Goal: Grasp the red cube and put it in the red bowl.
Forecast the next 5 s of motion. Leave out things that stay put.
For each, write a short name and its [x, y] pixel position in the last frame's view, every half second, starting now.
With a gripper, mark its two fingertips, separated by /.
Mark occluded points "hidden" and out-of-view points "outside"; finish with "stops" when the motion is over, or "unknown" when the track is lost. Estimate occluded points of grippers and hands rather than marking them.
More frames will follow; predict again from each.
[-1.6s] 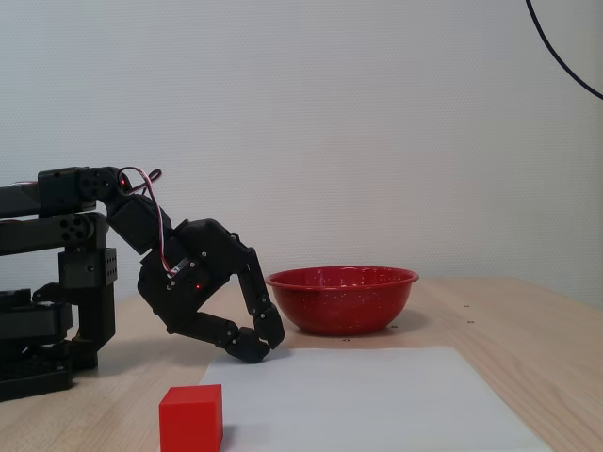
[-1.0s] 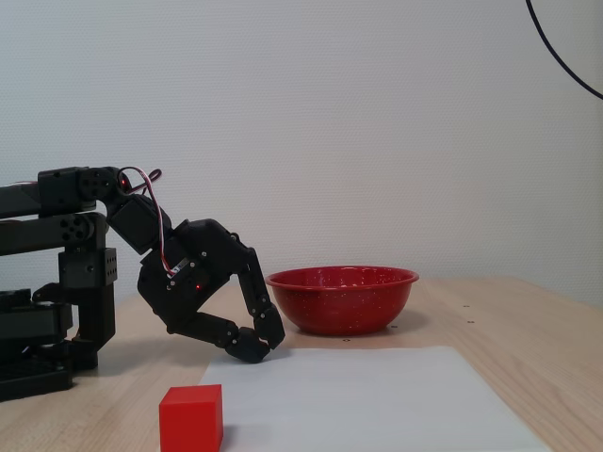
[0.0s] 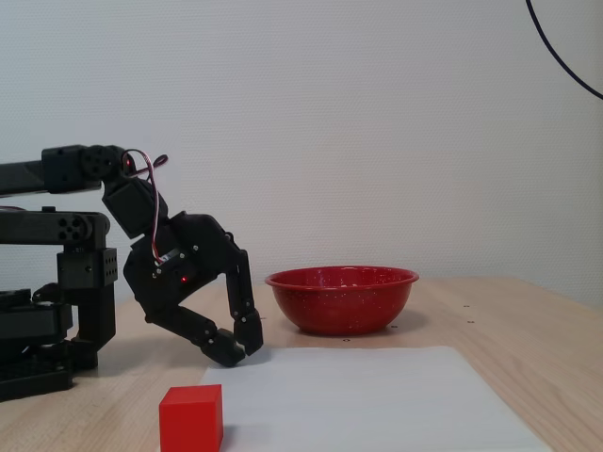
black robot gripper: [239, 361]/[250, 354] [244, 319]/[253, 314] [248, 277]/[257, 273] [220, 264]/[229, 261] [187, 264]/[198, 262] [139, 292]/[198, 288] [86, 331]/[220, 325] [87, 377]/[238, 371] [96, 403]/[244, 398] [102, 411]/[248, 407] [111, 421]/[254, 418]

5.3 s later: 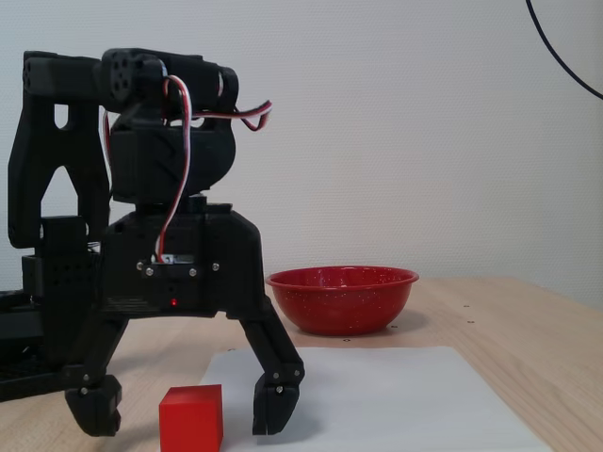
red cube: [191, 420] [187, 421] [197, 395] [216, 353] [242, 308] [301, 254] [335, 205] [326, 214] [319, 254] hidden hidden
black robot gripper: [114, 434]/[255, 433] [143, 437]/[228, 438] [166, 413]/[229, 413] [186, 369]/[247, 369] [214, 324]/[273, 321] [277, 273]/[328, 262] [317, 224]/[358, 205] [311, 232]/[346, 215] [303, 269]/[337, 258] [305, 266]/[338, 252] [309, 243]/[333, 232]

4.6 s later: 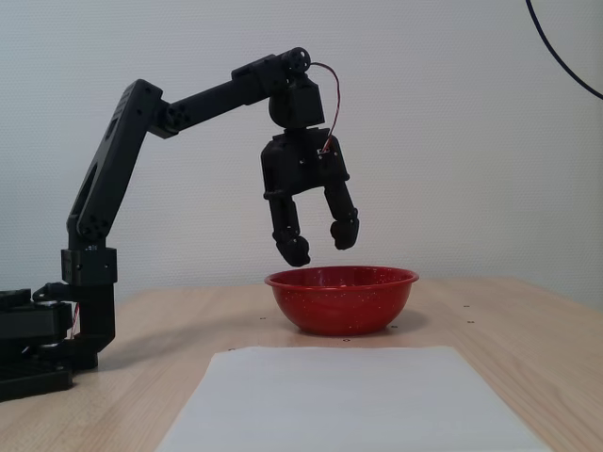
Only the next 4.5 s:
black robot gripper: [306, 263]/[339, 249] [310, 237]/[331, 228] [314, 212]/[323, 208] [307, 215]/[315, 208] [302, 258]/[311, 248] [300, 295]/[309, 284] [293, 319]/[303, 307] [285, 343]/[296, 330] [276, 351]/[286, 339] [266, 360]/[276, 349]

